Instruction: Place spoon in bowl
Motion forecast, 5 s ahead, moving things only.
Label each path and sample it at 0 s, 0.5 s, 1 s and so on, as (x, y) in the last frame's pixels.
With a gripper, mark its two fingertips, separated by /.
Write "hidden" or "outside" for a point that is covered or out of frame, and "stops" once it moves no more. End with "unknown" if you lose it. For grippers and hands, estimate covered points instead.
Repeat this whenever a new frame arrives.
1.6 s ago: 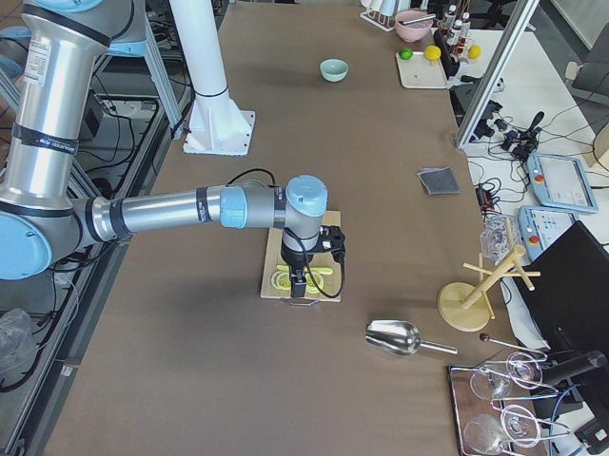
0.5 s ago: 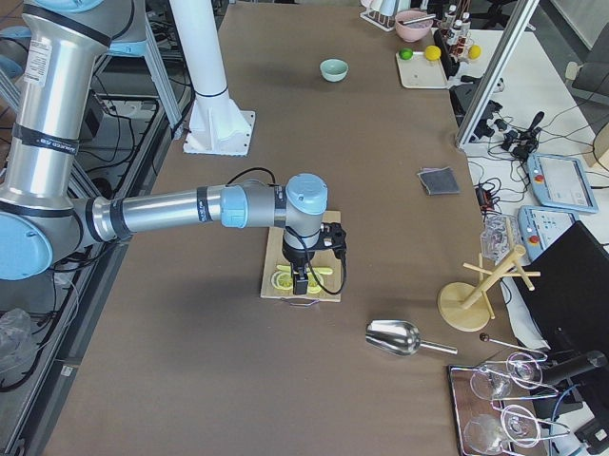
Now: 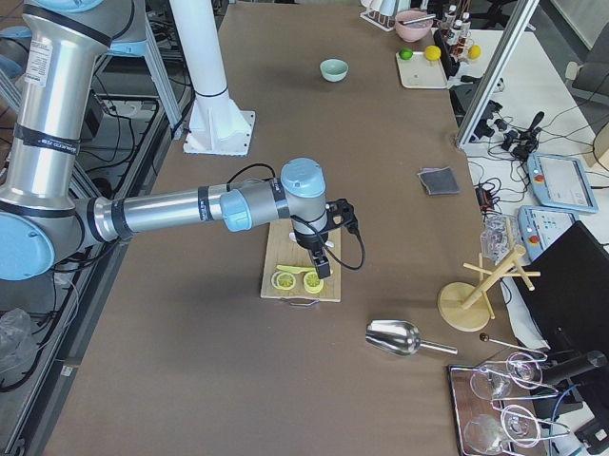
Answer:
light green bowl: (334, 69) (334, 69) (334, 69) (334, 69) (334, 69) (336, 72) (342, 79) (342, 104) (339, 119) (336, 125) (332, 132)
robot's left gripper: outside outside (348, 11)/(344, 16) (341, 39)/(338, 44) (335, 61)/(333, 66) (334, 70)/(333, 71) (340, 77)/(340, 78) (343, 102)/(343, 102) (332, 123)/(332, 124) (332, 114)/(332, 119) (345, 67)/(343, 73)
robot's right gripper: (310, 249)/(321, 276) (328, 230)/(339, 256) (332, 209)/(337, 234) (330, 200)/(333, 224) (330, 199)/(332, 223) stops

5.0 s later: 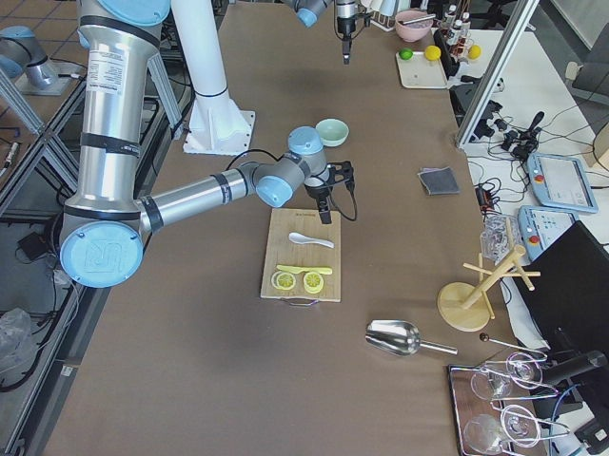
white spoon: (310, 240) (310, 240) (310, 240) (310, 240) (310, 240) (311, 237) (314, 226) (320, 190) (325, 155) (329, 146) (333, 141)
robot's left gripper: (345, 63)/(344, 69) (353, 22)/(346, 30) (351, 16)/(344, 23) stops
robot's right gripper: (325, 199)/(328, 222) (320, 210)/(321, 233) (316, 222)/(315, 243) (315, 233)/(312, 251) (315, 236)/(312, 250) (315, 237)/(313, 246) (317, 231)/(316, 235) (326, 198)/(325, 201) (329, 157)/(328, 160) (338, 131)/(336, 134) (340, 128)/(335, 134)

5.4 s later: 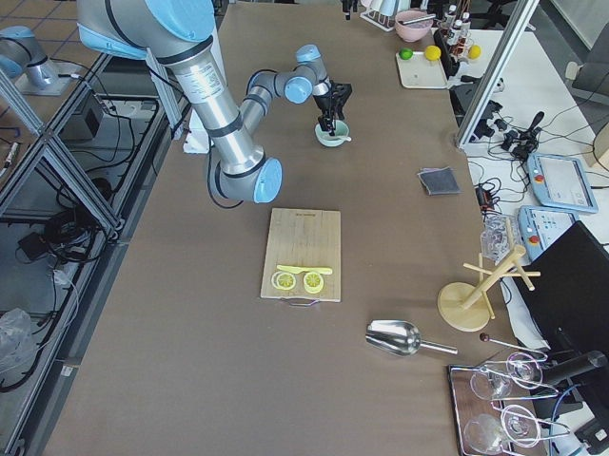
robot's left gripper: (352, 17)/(345, 24) (351, 12)/(346, 19) outside/(340, 3) outside outside stops
robot's right gripper: (341, 121)/(333, 136) (344, 144)/(342, 161) (351, 187)/(358, 207) (331, 253)/(342, 281) (294, 297)/(301, 330) (290, 295)/(295, 329) stops

